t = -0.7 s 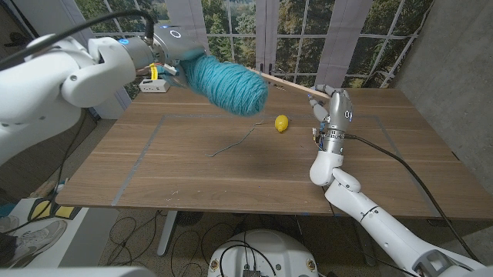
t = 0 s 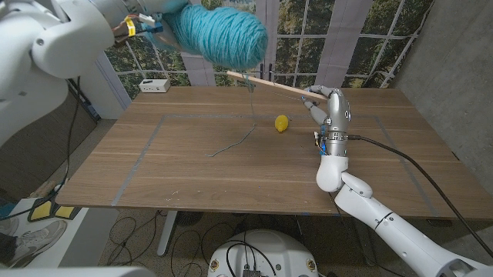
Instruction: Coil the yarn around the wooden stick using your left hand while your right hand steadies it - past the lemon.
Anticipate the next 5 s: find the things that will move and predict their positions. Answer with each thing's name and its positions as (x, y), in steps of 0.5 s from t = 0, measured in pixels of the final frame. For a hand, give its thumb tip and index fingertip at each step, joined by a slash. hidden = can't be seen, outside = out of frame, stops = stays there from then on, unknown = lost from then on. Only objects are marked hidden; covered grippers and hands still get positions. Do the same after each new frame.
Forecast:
turquoise yarn skein: (208, 33) (195, 18) (183, 14) (175, 29) (170, 48) (165, 63) (172, 78) (176, 86) (179, 90) (181, 95) (174, 105)
wooden hanger with metal clips: (277, 87) (263, 94) (252, 95) (246, 87) (252, 76) (264, 65) (275, 55) (278, 60) (278, 68) (278, 77) (274, 92)
left robot hand: (182, 51)/(193, 19) (175, 38)/(179, 9) (168, 36)/(169, 8) (160, 50)/(162, 22) (154, 68)/(158, 40) (148, 81)/(154, 54) (154, 95)/(161, 69) (157, 101)/(165, 76) (160, 106)/(168, 80) (162, 110)/(171, 84) (154, 119)/(165, 92)
right robot hand: (301, 98)/(306, 89) (291, 102)/(294, 93) (283, 102)/(286, 92) (282, 97)/(285, 86) (286, 90)/(290, 79) (293, 83)/(299, 73) (302, 76)/(309, 67) (303, 78)/(310, 68) (303, 82)/(308, 72) (303, 85)/(307, 76) (298, 95)/(299, 86)

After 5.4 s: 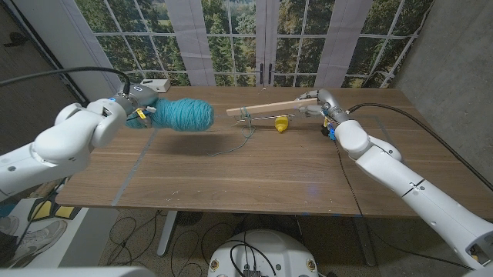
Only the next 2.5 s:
turquoise yarn skein: (170, 114) (169, 122) (168, 129) (168, 134) (166, 127) (165, 130)
wooden hanger with metal clips: (274, 109) (276, 123) (276, 128) (274, 132) stops
yellow lemon: (281, 123) (281, 123) (285, 119) (295, 110) (303, 103) (306, 104)
left robot hand: (150, 128)/(159, 102) (148, 132)/(158, 111) (150, 135)/(157, 112) (156, 135)/(157, 105) (159, 132)/(156, 100) (172, 113)/(159, 86)
right robot hand: (299, 110)/(296, 100) (299, 122)/(298, 112) (301, 127)/(303, 117) (303, 132)/(306, 119) (300, 125)/(312, 113) (303, 105)/(315, 96)

